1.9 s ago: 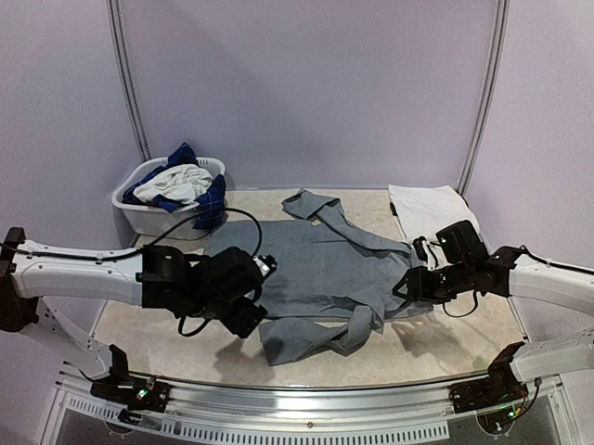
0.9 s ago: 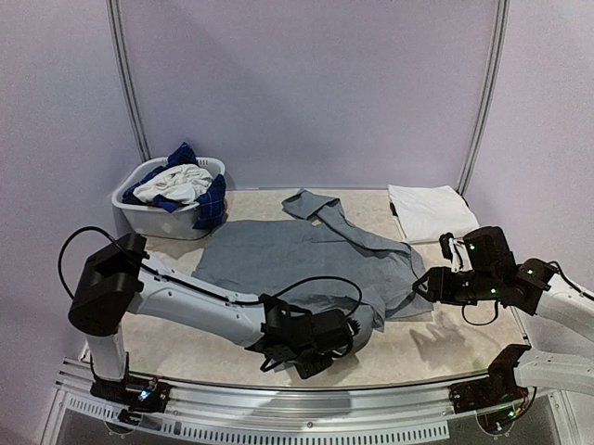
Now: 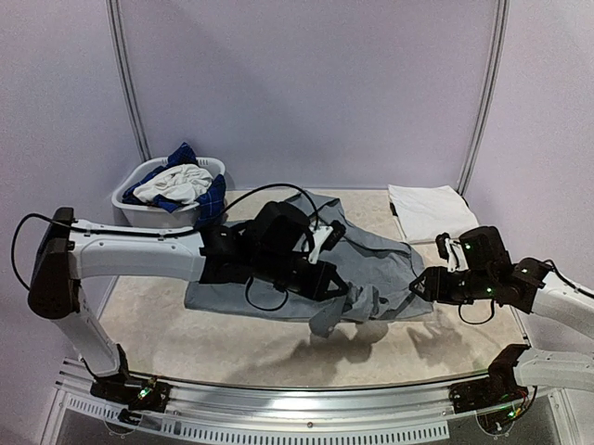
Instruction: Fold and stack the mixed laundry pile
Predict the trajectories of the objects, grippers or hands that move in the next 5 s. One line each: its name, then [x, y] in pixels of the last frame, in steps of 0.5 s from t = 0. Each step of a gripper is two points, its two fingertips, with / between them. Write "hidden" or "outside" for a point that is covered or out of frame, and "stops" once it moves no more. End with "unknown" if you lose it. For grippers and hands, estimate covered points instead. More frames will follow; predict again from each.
robot's left gripper: [346, 290]/[346, 290] [280, 273]/[300, 266] [273, 271]/[299, 289] [324, 303]/[343, 324] [321, 312]/[339, 332] [322, 310]/[339, 330] [341, 300]/[356, 316] [333, 305]/[335, 307] [334, 273]/[334, 273] [287, 240]/[287, 240] [213, 252]/[232, 249]
robot's right gripper: [410, 287]/[425, 290] [399, 290]/[414, 293] [385, 289]/[398, 291] [371, 295]/[381, 297] [380, 298]/[391, 300] [390, 299]/[401, 301] [391, 288]/[401, 290] [390, 296]/[401, 299] [392, 306]/[403, 308] [397, 305]/[408, 307] [396, 305]/[408, 306]

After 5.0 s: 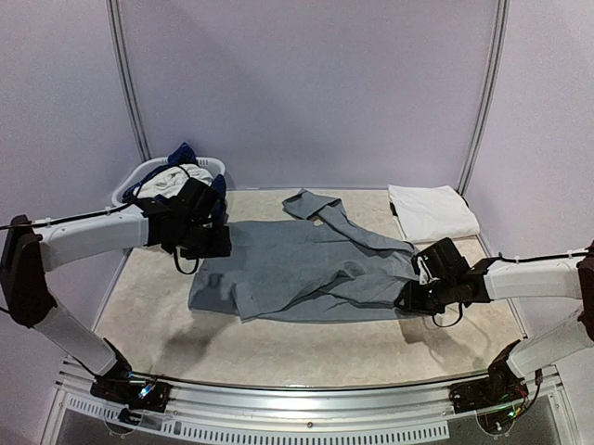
robot's left gripper: [211, 250]/[232, 248] [275, 284]/[291, 298] [295, 291]/[305, 301] [308, 285]/[308, 285] [277, 227]/[284, 228] [274, 227]/[300, 245] [314, 286]/[329, 309] [315, 288]/[329, 310] [318, 294]/[319, 294] [274, 253]/[274, 253] [225, 258]/[225, 258]

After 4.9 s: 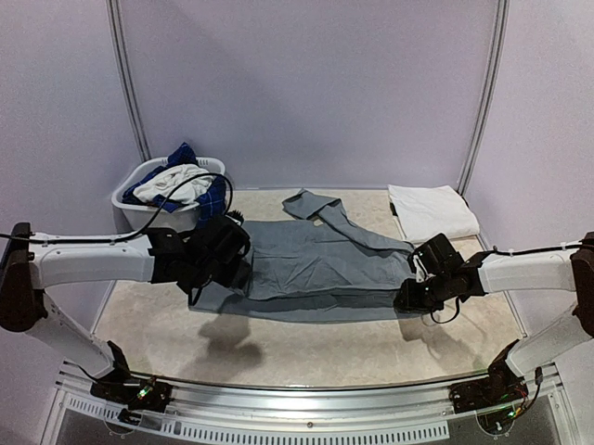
grey long-sleeved shirt: [307, 270] [307, 270] [307, 270] [307, 270] [307, 270] [307, 270] [308, 270] [308, 270] [308, 270] [303, 284] [306, 294]
robot's left gripper: [224, 258]/[224, 258] [219, 265]/[219, 265] [223, 262]/[223, 262] [177, 255]/[209, 263] [156, 294]/[185, 292] [172, 308]/[194, 304] [175, 307]/[197, 303] [197, 299]/[204, 298] [194, 285]/[194, 285] [173, 301]/[178, 300] [148, 286]/[181, 278]
robot's right gripper: [395, 303]/[407, 305] [385, 286]/[394, 287] [376, 292]/[384, 294] [368, 290]/[379, 293] [415, 285]/[442, 295] [421, 310]/[445, 318] [416, 304]/[435, 309] [417, 301]/[422, 302] [430, 293]/[431, 293] [435, 309]/[442, 312] [417, 263]/[440, 273]

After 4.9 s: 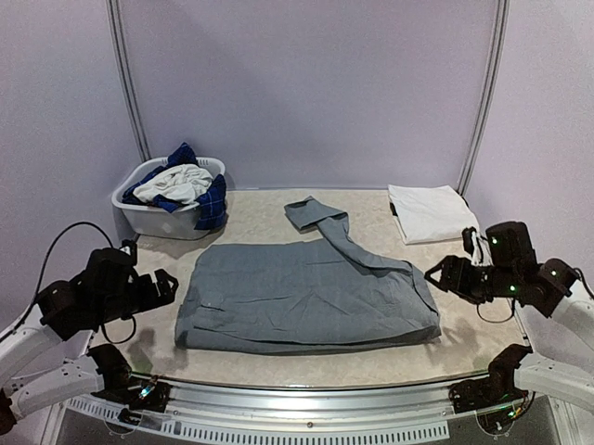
grey long-sleeved shirt: [306, 294] [306, 294] [306, 294] [306, 294] [317, 277] [326, 266] [331, 261] [334, 259] [329, 262] stops
robot's left gripper: [147, 294]/[179, 284] [173, 254]/[207, 253] [187, 256]/[218, 257] [191, 260]/[220, 261] [190, 260]/[219, 262] [197, 251]/[226, 253] [189, 278]/[214, 278] [207, 295]/[216, 294] [204, 299]/[204, 299] [203, 300]/[203, 300] [200, 303]/[200, 303]
robot's right gripper: [424, 276]/[446, 286] [343, 195]/[363, 202] [338, 221]/[354, 228] [341, 232]/[345, 234] [348, 220]/[348, 220] [373, 204]/[380, 208] [366, 216]/[375, 221] [370, 201]/[380, 206] [370, 208]/[381, 213] [354, 221]/[364, 225] [366, 209]/[366, 209]

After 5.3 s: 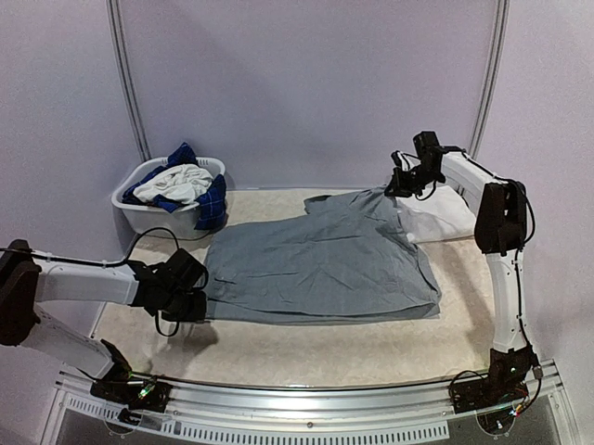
grey long-sleeved shirt: [325, 266] [320, 275] [316, 276] [316, 276] [316, 276] [320, 277] [330, 280] [339, 284] [345, 286] stops
robot's left gripper: [199, 313]/[199, 313] [185, 317]/[185, 317] [166, 305]/[193, 305] [158, 295]/[190, 292] [160, 293]/[190, 290] [165, 294]/[193, 291] [169, 287]/[197, 285] [178, 270]/[208, 270] [206, 238]/[232, 238] [229, 241]/[249, 243] [229, 248]/[247, 250]
robot's right gripper: [384, 194]/[384, 194] [388, 202]/[391, 202] [396, 218]/[415, 223] [407, 272]/[429, 278] [415, 305]/[432, 308] [422, 314]/[428, 314] [453, 318]/[454, 318] [445, 273]/[475, 280] [421, 207]/[445, 216] [409, 211]/[427, 217] [411, 228]/[424, 232]

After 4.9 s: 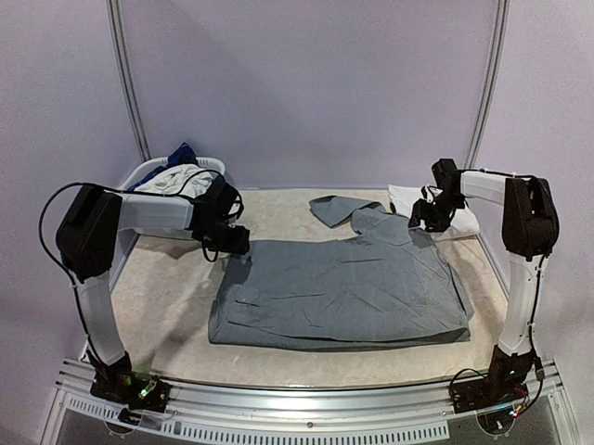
robot's left gripper: [229, 247]/[248, 249] [228, 252]/[243, 254] [233, 244]/[246, 245] [236, 247]/[246, 248] [235, 250]/[242, 251] [241, 237]/[251, 237] [248, 241]/[249, 241] [247, 241]/[247, 241] [240, 234]/[240, 234] [234, 239]/[234, 239] [235, 247]/[235, 247]
robot's right gripper: [410, 225]/[425, 230] [416, 230]/[417, 230] [416, 230]/[416, 230] [416, 229]/[416, 229] [415, 228]/[415, 228] [414, 228]/[414, 228] [413, 228]/[413, 228] [412, 225]/[412, 225] [417, 221]/[417, 221] [423, 226]/[423, 226] [428, 234]/[429, 234]

